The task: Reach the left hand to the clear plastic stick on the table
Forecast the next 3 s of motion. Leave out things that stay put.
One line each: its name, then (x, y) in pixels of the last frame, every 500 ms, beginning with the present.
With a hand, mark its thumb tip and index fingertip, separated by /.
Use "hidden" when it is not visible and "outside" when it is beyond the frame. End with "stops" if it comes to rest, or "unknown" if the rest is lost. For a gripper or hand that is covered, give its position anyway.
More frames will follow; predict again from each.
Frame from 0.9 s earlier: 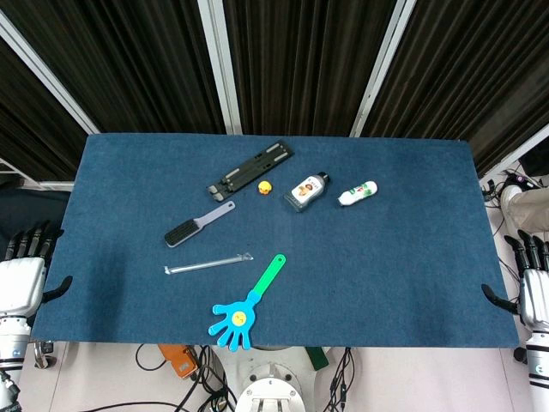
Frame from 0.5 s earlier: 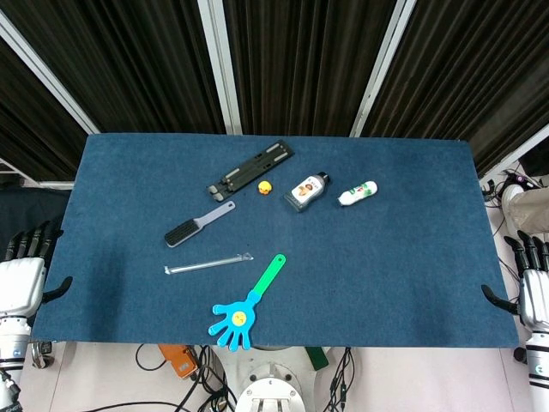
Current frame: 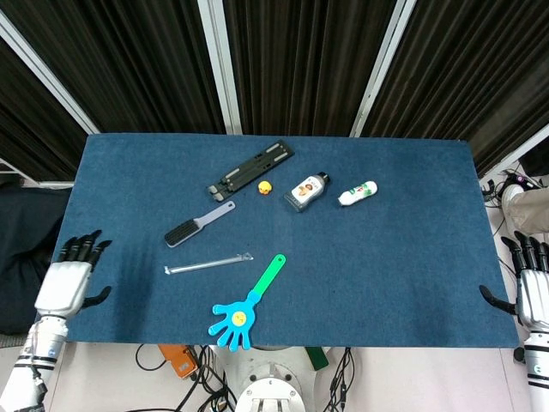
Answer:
clear plastic stick: (208, 264) (208, 264) (208, 264) (208, 264) (209, 265) (208, 262) (195, 247)
left robot hand: (109, 288)/(110, 242) (175, 288)/(186, 249) (193, 283)/(200, 237) (205, 278)/(211, 228) (207, 275)/(216, 226) (206, 268)/(214, 226) (195, 251)/(201, 208)

